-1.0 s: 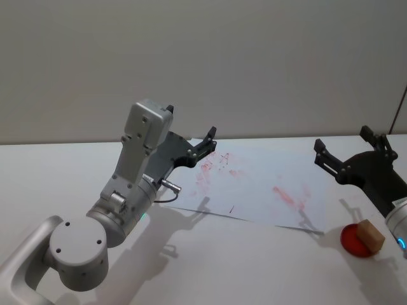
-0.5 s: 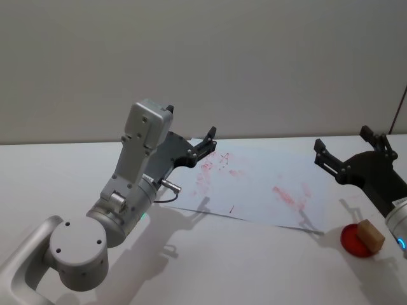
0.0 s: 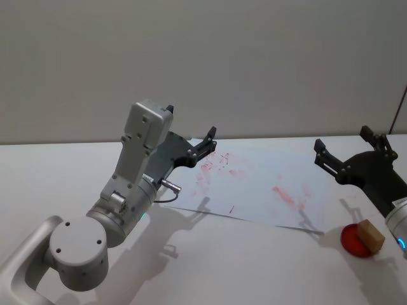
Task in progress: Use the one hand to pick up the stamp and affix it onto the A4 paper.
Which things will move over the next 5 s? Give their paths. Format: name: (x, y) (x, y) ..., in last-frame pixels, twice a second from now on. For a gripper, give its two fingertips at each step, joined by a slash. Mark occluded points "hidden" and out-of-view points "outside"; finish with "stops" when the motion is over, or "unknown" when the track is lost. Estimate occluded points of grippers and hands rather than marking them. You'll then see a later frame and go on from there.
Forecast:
wooden stamp: (370, 237) (370, 237) (370, 237) (370, 237) (370, 237) (371, 237) (367, 231) (340, 201) (315, 186) (303, 189) (300, 198)
robot's right gripper: (317, 146)/(360, 133) (330, 161)/(374, 149) (348, 201)/(392, 189) (354, 230)/(396, 216) (351, 241)/(389, 226) (358, 241)/(379, 233) (363, 239)/(372, 235) (337, 208)/(346, 204) (305, 183)/(313, 179) (289, 198)/(297, 194) (286, 210)/(294, 207)

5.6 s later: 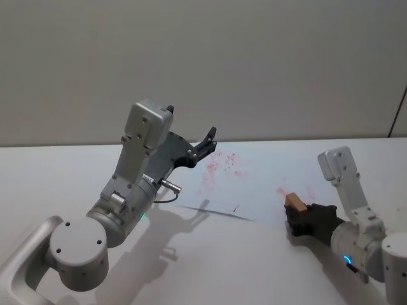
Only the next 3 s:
wooden stamp: (296, 208) (292, 171) (317, 172) (356, 204) (362, 213) (366, 225) (370, 237)
robot's right gripper: (290, 213)/(297, 210) (282, 174)/(290, 171) (308, 175)/(317, 173) (347, 208)/(356, 206) (354, 218)/(363, 216) (362, 233)/(371, 231) (359, 240)/(379, 233)

